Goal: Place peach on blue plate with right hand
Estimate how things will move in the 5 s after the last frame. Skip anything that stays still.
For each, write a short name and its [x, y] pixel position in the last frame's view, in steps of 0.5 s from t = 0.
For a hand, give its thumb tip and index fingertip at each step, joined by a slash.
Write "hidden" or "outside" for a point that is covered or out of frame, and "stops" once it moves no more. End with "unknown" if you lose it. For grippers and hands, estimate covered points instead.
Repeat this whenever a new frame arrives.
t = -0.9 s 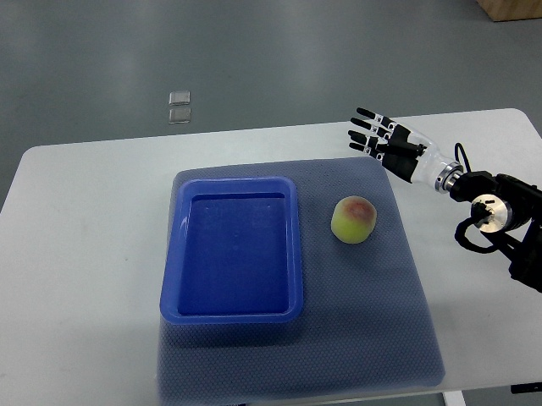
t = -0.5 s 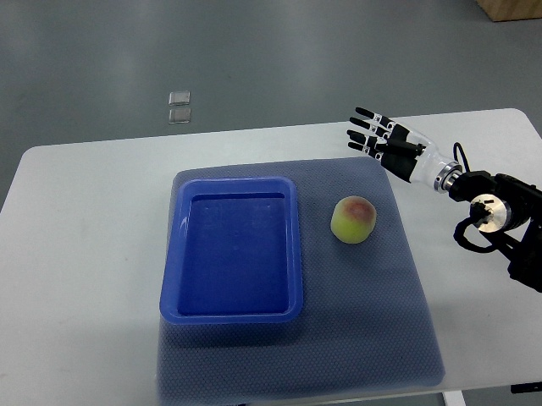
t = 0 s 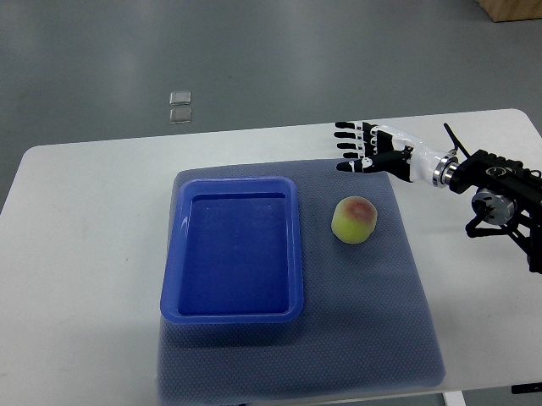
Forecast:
yellow-red peach: [353, 220] [353, 220] [353, 220] [353, 220] [353, 220] [352, 220] [345, 206] [277, 202] [222, 222] [221, 242] [221, 248]
black and white robot hand: [337, 167]/[335, 124] [348, 188]/[324, 136] [363, 212]/[323, 167] [364, 227]/[320, 184] [369, 241]/[324, 200] [365, 239]/[322, 196] [355, 225]/[321, 190] [289, 222]/[254, 187] [236, 243]/[197, 208] [236, 261]/[195, 231] [249, 246]/[202, 201]

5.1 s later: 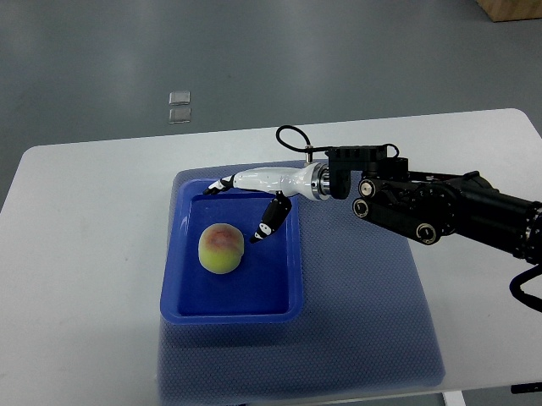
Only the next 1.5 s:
black and white robot hand: [252, 241]/[203, 193] [276, 159]/[267, 103] [352, 158]/[333, 123] [358, 168]/[340, 135]

